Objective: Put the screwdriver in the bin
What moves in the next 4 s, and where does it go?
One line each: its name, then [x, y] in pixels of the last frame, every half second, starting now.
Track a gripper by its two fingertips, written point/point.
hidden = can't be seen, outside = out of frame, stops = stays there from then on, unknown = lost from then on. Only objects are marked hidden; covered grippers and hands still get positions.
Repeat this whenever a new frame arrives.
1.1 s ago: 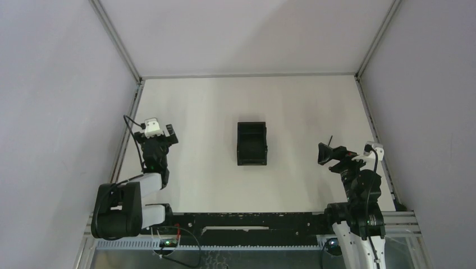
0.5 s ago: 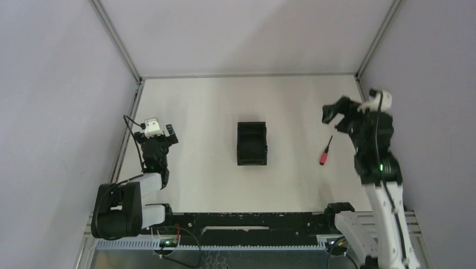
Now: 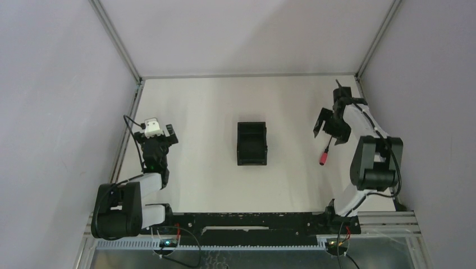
red-handled screwdriver: [326, 151] [325, 146] [323, 136] [294, 136] [265, 143] [254, 145] stops
right gripper: [315, 137]/[335, 144] [317, 145]/[328, 149] [320, 136]/[326, 138] [292, 135]/[296, 135] [262, 143]/[267, 142] [251, 145]/[256, 142] [256, 140]/[268, 138] [283, 142]/[298, 142] [300, 156]/[314, 159]

